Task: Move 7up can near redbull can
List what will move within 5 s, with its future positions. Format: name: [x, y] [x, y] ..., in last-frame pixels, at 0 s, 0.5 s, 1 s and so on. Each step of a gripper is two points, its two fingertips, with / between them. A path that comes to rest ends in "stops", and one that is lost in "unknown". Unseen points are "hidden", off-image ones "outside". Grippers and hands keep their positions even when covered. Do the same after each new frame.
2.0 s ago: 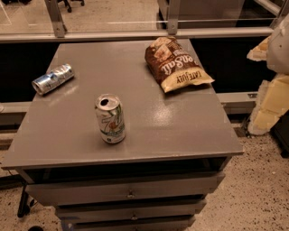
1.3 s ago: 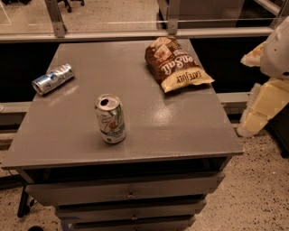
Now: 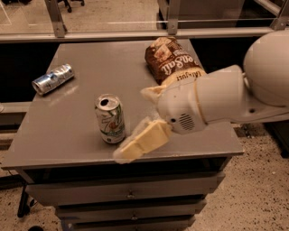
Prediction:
white and green 7up can: [110, 119] [110, 119] [107, 118] [102, 118] [99, 119] [95, 119] [94, 120] [94, 119] [95, 116] [94, 106] [94, 96]
robot gripper: [117, 157]/[142, 92] [96, 159]/[124, 89] [88, 162]/[116, 89] [78, 164]/[106, 89] [76, 159]/[101, 87] [73, 155]/[96, 86] [74, 151]/[96, 85] [77, 142]/[96, 87] [79, 122]/[91, 92] [79, 111]/[91, 82] [79, 100]/[91, 72]

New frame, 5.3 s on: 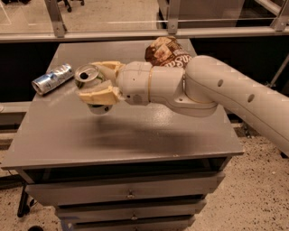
white and green 7up can: [93, 89] [88, 82] [82, 74] [78, 70] [75, 69] [72, 68] [72, 66] [73, 66] stops
robot gripper: [79, 93]/[90, 65] [73, 84]/[85, 59] [67, 75]/[80, 53] [64, 69]/[77, 49] [61, 67]/[75, 49] [58, 66]/[73, 48] [57, 65]/[74, 47] [56, 67]/[78, 44] [58, 80]/[91, 41] [74, 88]/[104, 42] [98, 106]/[123, 53]

